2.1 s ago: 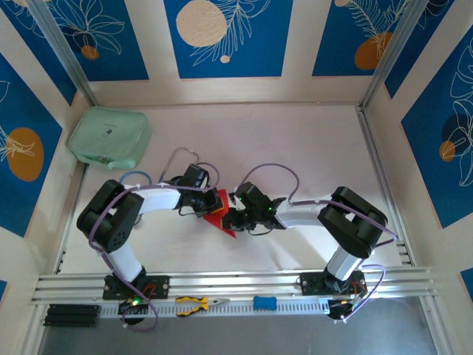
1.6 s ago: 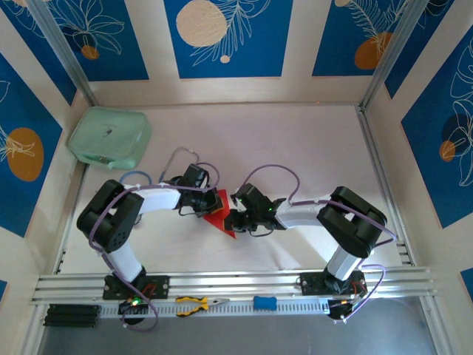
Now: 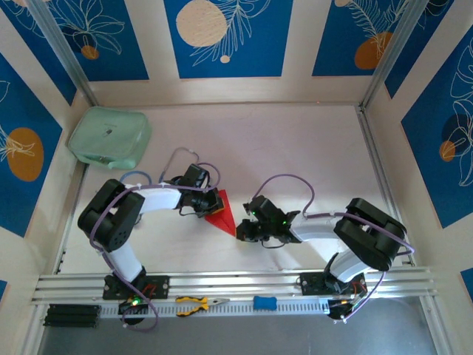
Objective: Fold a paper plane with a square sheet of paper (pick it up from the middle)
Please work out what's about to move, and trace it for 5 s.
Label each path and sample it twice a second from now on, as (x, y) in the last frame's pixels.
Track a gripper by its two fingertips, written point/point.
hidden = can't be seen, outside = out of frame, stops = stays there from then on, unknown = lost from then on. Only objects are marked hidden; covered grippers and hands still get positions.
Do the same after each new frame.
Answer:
robot's left gripper: (222, 209)/(222, 208) (222, 209)/(223, 209) (222, 209)/(223, 208) (222, 209)/(223, 208) (222, 208)/(223, 208) (224, 204)/(224, 204) (225, 213)/(225, 213) (225, 209)/(225, 209) (222, 199)/(222, 199) (211, 184)/(211, 183) (207, 174)/(209, 173)
robot's right gripper: (238, 235)/(238, 235) (241, 237)/(241, 237) (239, 231)/(240, 231) (224, 221)/(224, 221) (227, 223)/(228, 223) (227, 223)/(227, 223) (227, 223)/(228, 223) (228, 222)/(228, 222) (229, 222)/(229, 222) (229, 223)/(229, 223) (231, 225)/(231, 225)

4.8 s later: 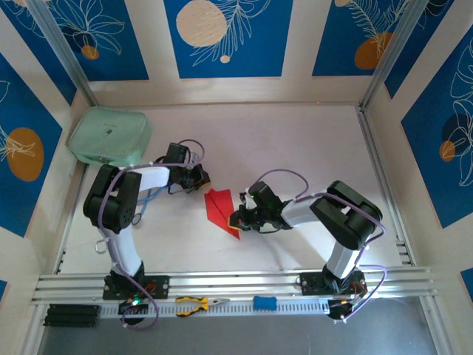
robot's left gripper: (208, 182)/(209, 182) (220, 190)/(221, 190) (223, 204)/(223, 204) stops
robot's right gripper: (230, 225)/(230, 225) (232, 225)/(232, 225) (233, 225)/(233, 225) (229, 217)/(230, 218) (225, 220)/(225, 220) (233, 228)/(233, 228) (235, 229)/(235, 229) (240, 237)/(240, 237) (248, 239)/(248, 239) (228, 217)/(228, 217) (227, 219)/(227, 220)

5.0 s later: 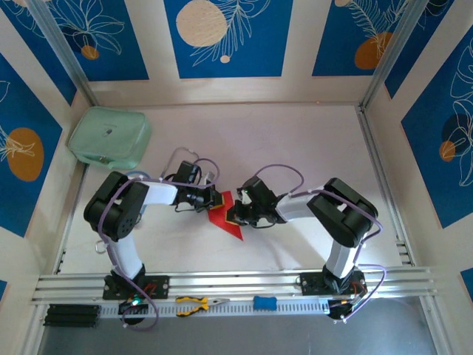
red folded paper: (224, 213) (224, 213) (224, 213) (224, 213) (224, 213) (225, 211) (225, 210) (235, 201) (258, 190) (266, 196) (257, 204)
robot's left gripper: (223, 204)/(223, 204) (223, 204)/(223, 204) (223, 204)/(223, 204) (222, 204)/(222, 203) (222, 204)/(222, 203) (222, 203)/(222, 203) (221, 203)/(222, 203) (206, 194)/(214, 190) (192, 208)/(204, 203) (180, 205)/(193, 199) (168, 203)/(183, 196)
robot's right gripper: (227, 220)/(228, 220) (238, 232)/(238, 232) (243, 235)/(249, 238) (240, 235)/(246, 238) (237, 233)/(242, 236) (233, 227)/(238, 231) (234, 225)/(235, 226) (243, 215)/(243, 215) (270, 208)/(271, 208) (277, 210)/(278, 210) (246, 230)/(253, 225)

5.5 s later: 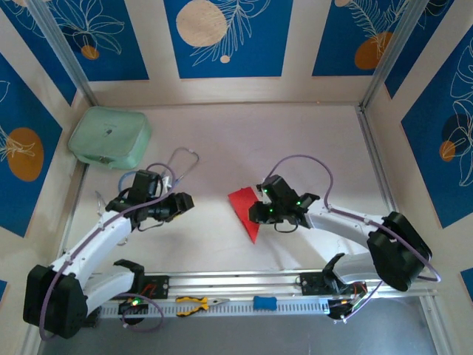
robot's left gripper: (184, 210)/(193, 205) (193, 204)/(199, 200) (197, 202)/(203, 197) (202, 204)/(207, 200) (230, 202)/(233, 201) (239, 207)/(240, 206) stops
robot's right gripper: (251, 216)/(254, 216) (245, 220)/(246, 221) (235, 222)/(235, 222) (237, 211)/(240, 213) (256, 210)/(258, 212) (257, 213)/(261, 216) (256, 215)/(263, 220) (253, 214)/(259, 218) (251, 208)/(257, 213) (250, 203)/(255, 207) (249, 202)/(252, 205)

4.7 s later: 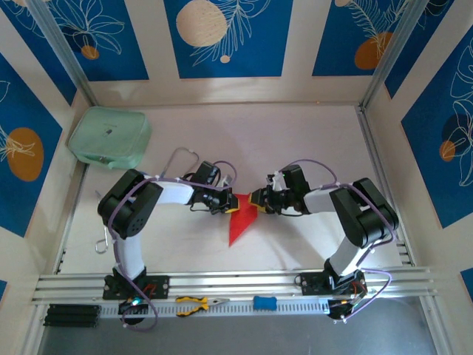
red folded paper: (242, 215) (242, 215) (247, 210) (250, 211) stops
robot's left gripper: (239, 209)/(239, 209) (238, 209)/(240, 209) (232, 204)/(238, 203) (235, 222)/(245, 228) (239, 222)/(247, 230) (238, 224)/(242, 229) stops
robot's right gripper: (249, 201)/(253, 205) (250, 204)/(251, 205) (257, 200)/(257, 200) (263, 205)/(263, 206) (263, 204)/(263, 204) (263, 203)/(263, 204) (263, 203)/(263, 204) (263, 205)/(264, 206) (263, 205)/(264, 206) (264, 206)/(265, 206) (264, 205)/(267, 210)

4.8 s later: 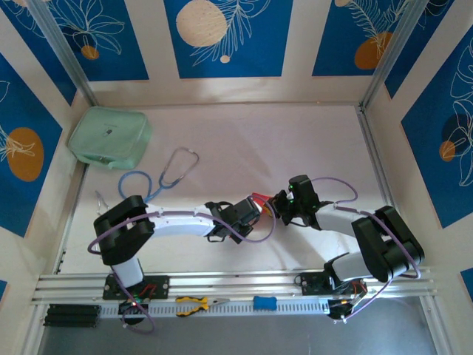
robot's right gripper: (265, 206)/(265, 207) (270, 201)/(277, 211) (275, 207)/(283, 216) (273, 212)/(281, 221) (269, 212)/(277, 221) (265, 209)/(268, 213) (264, 209)/(264, 210) stops

